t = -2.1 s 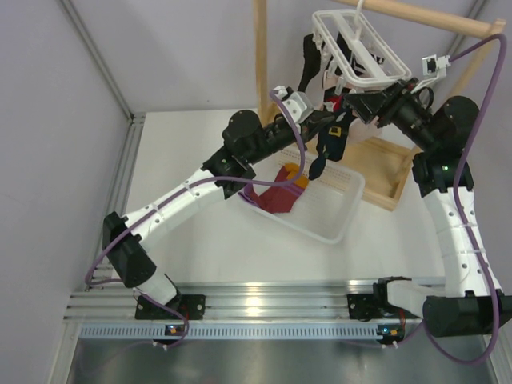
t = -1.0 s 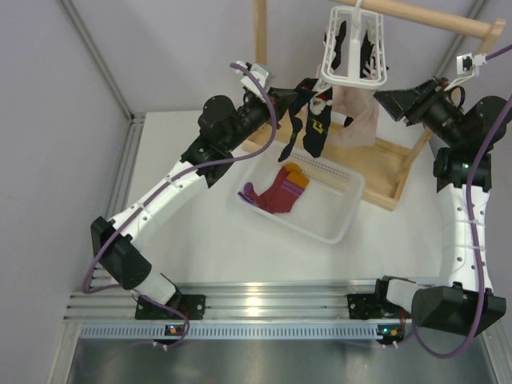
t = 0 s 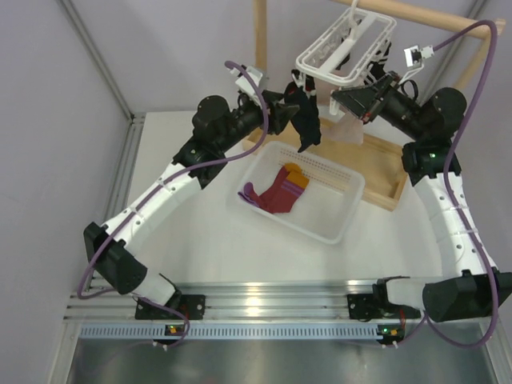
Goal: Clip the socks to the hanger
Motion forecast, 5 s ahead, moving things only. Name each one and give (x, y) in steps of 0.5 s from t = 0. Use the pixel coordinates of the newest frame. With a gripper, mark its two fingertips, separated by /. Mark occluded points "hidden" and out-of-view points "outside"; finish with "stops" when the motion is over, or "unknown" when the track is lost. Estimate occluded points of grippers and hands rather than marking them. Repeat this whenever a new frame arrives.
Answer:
navy Santa sock: (303, 110) (290, 105) (291, 106) (291, 107) (292, 108) (294, 109) (295, 110) (297, 113) (294, 110) stops
robot's left gripper: (283, 95)/(297, 105) (295, 97)/(308, 109) (324, 110)/(336, 127) (325, 96)/(335, 107) (329, 98)/(332, 102) (324, 98)/(328, 102) (327, 104)/(330, 107) (323, 100)/(326, 104) (325, 102)/(328, 105) (326, 103)/(329, 107) (307, 104)/(320, 121)
robot's right gripper: (332, 92)/(334, 92) (318, 90)/(319, 90) (328, 90)/(330, 90) (330, 89)/(332, 89) (331, 89)/(333, 89) (329, 93)/(340, 93) (337, 95)/(347, 95) (332, 96)/(341, 97) (328, 95)/(335, 96) (328, 95)/(331, 96) (330, 95)/(330, 95)

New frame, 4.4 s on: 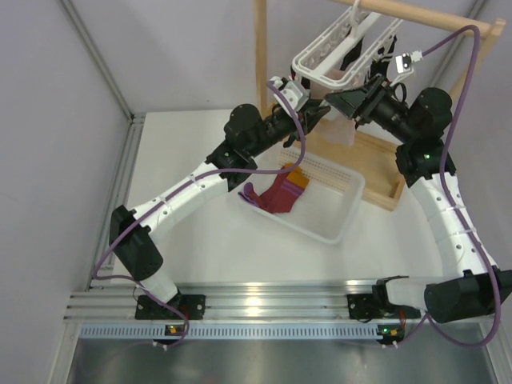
maroon sock with orange cuff: (281, 191) (281, 191) (281, 191) (281, 191) (281, 191) (282, 194) (287, 195) (293, 179) (296, 164) (298, 155) (300, 150)
robot's left gripper: (326, 103)/(329, 106) (314, 102)/(327, 118) (277, 147)/(287, 160) (291, 186)/(298, 193) (298, 180)/(305, 185) (300, 188)/(300, 188) (305, 188)/(305, 188) (304, 171)/(304, 171) (295, 146)/(295, 146) (302, 139)/(302, 139) (302, 136)/(302, 136)

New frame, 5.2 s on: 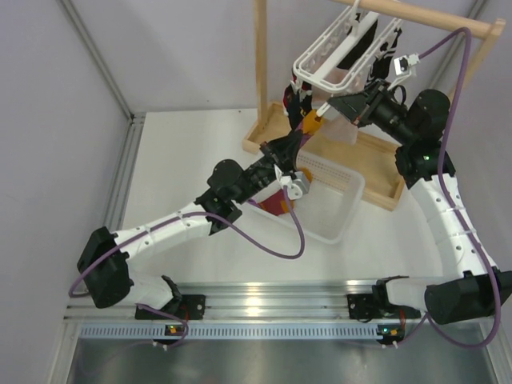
navy Santa sock: (298, 108) (298, 108) (297, 108) (297, 107) (297, 107) (296, 107) (294, 106) (289, 103) (280, 96) (277, 93) (282, 96)
maroon sock with orange cuff: (299, 148) (302, 146) (304, 143) (307, 140) (307, 138) (305, 136) (303, 135) (298, 133) (294, 127) (300, 123) (304, 129)
robot's left gripper: (302, 133)/(302, 133) (307, 128)/(307, 128) (311, 124)/(311, 124) (312, 124)/(312, 124) (307, 121)/(307, 121) (305, 122)/(305, 122) (303, 120)/(303, 120) (297, 117)/(297, 117) (280, 106)/(290, 118) (281, 99)/(292, 111) (312, 101)/(320, 109)
robot's right gripper: (330, 99)/(331, 99) (330, 99)/(331, 99) (328, 99)/(332, 99) (327, 107)/(337, 106) (363, 102)/(375, 100) (364, 91)/(373, 89) (348, 87)/(356, 85) (334, 87)/(336, 86) (317, 81)/(319, 80) (314, 83)/(316, 82) (323, 86)/(324, 85)

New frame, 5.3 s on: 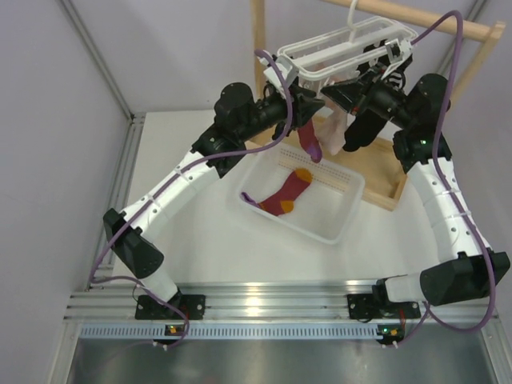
maroon sock with orange cuff: (307, 126) (303, 125) (298, 124) (294, 125) (294, 123) (294, 120) (295, 121) (297, 123) (296, 123) (298, 126) (299, 126)
robot's left gripper: (315, 93)/(323, 101) (316, 89)/(324, 96) (324, 90)/(327, 94) (316, 92)/(320, 96) (317, 89)/(320, 94) (319, 91)/(323, 96) (319, 89)/(323, 94) (322, 90)/(325, 95) stops
robot's right gripper: (322, 89)/(323, 88) (325, 89)/(326, 88) (325, 89)/(326, 88) (324, 98)/(330, 94) (334, 79)/(340, 76) (336, 63)/(341, 63) (342, 72)/(352, 67) (321, 92)/(342, 69) (309, 82)/(330, 60) (329, 74)/(350, 61) (354, 92)/(361, 96)

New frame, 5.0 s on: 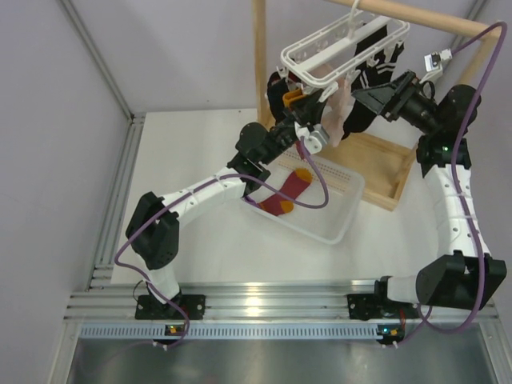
navy Santa sock: (279, 100) (282, 101) (279, 102) (283, 103) (284, 101) (289, 105) stops
maroon sock with orange cuff: (299, 126) (299, 127) (298, 127) (299, 128) (304, 130) (317, 145) (310, 135) (318, 144) (309, 136) (318, 142) (310, 136)
maroon sock with purple cuff: (282, 196) (282, 196) (282, 196) (282, 196) (282, 196) (282, 196) (282, 196) (282, 196) (282, 196) (279, 193) (261, 171)
robot's left gripper: (324, 92)/(327, 97) (325, 94)/(328, 98) (325, 95)/(328, 100) (325, 97)/(328, 101) (322, 99)/(331, 116) (300, 152)/(307, 165) (276, 179)/(282, 189) (255, 192)/(258, 203) (253, 197)/(256, 206) (254, 200)/(254, 200) (250, 151)/(250, 151)
robot's right gripper: (354, 92)/(361, 96) (343, 89)/(346, 93) (327, 91)/(330, 94) (328, 90)/(329, 91) (332, 84)/(332, 85) stops

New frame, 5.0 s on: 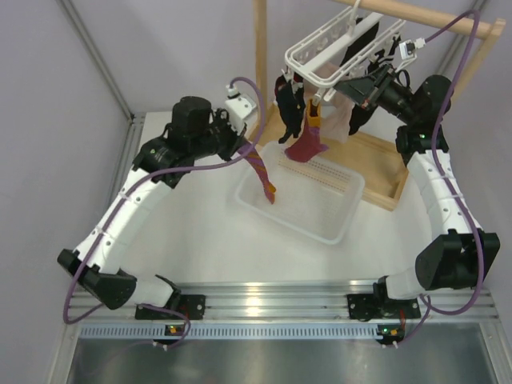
maroon sock with orange cuff: (310, 135) (312, 138) (312, 137) (315, 137) (311, 137) (320, 141) (312, 137) (318, 141) (311, 138) (317, 140) (310, 136)
maroon sock with purple cuff: (259, 170) (274, 179) (299, 199) (305, 201) (306, 201) (305, 200) (302, 200) (292, 199) (286, 202) stops
robot's left gripper: (246, 141)/(246, 141) (260, 136)/(260, 136) (316, 187)/(316, 187) (345, 185)/(346, 191) (331, 183)/(335, 195) (303, 194)/(306, 205) (298, 203)/(298, 203) (276, 189)/(276, 190) (286, 191)/(284, 205) (315, 198)/(315, 211) (314, 205)/(314, 207)

